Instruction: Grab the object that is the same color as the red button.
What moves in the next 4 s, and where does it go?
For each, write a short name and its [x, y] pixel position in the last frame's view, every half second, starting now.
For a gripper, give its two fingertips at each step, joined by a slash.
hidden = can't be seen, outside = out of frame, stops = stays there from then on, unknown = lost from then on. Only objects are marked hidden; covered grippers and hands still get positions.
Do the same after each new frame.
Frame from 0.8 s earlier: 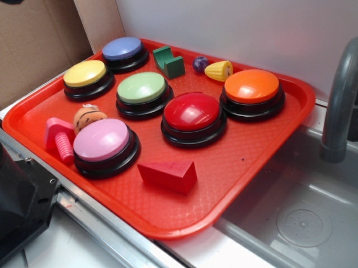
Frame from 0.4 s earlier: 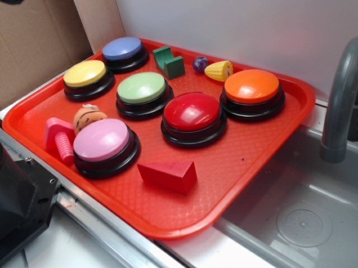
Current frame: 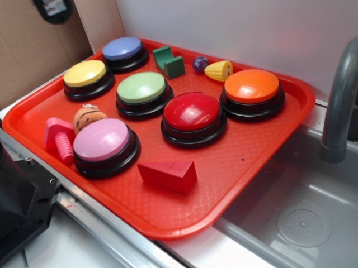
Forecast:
red triangular block: [171, 175] [171, 175] [171, 175] [171, 175] [171, 175] [171, 175] [158, 144] [142, 105] [133, 82]
robot's right gripper: outside/[68, 13] [153, 31]/[146, 67] [198, 105]/[181, 148] [198, 149]/[179, 193] [196, 166]/[180, 209] [195, 178]/[184, 210] [194, 175]/[187, 201] [182, 122]/[185, 142] [133, 41]/[146, 58]

